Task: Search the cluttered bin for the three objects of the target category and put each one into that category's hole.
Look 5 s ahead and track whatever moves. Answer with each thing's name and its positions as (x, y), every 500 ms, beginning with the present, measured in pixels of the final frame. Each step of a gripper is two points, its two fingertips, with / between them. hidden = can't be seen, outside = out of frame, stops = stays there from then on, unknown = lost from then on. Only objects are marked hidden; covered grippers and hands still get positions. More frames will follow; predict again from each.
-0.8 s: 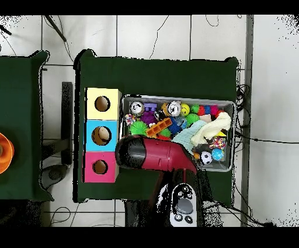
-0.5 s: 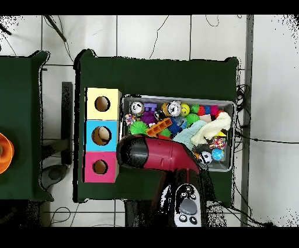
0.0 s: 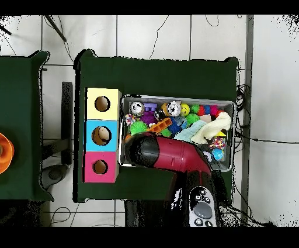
gripper: (150, 139)/(160, 139) (151, 140)/(161, 140) (150, 140)/(160, 140) (150, 137)/(160, 137) (148, 127)/(158, 127) (137, 114)/(147, 114) (115, 119)/(125, 120) (99, 124)/(110, 127) (95, 118)/(106, 121) (92, 110)/(103, 114) (88, 116)/(99, 119)

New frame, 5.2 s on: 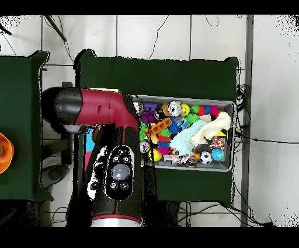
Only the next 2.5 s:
gripper: (88, 118)/(98, 122) (89, 133)/(99, 136) (91, 139)/(100, 142) (95, 128)/(105, 132) (98, 124)/(108, 128) (101, 124)/(111, 127)

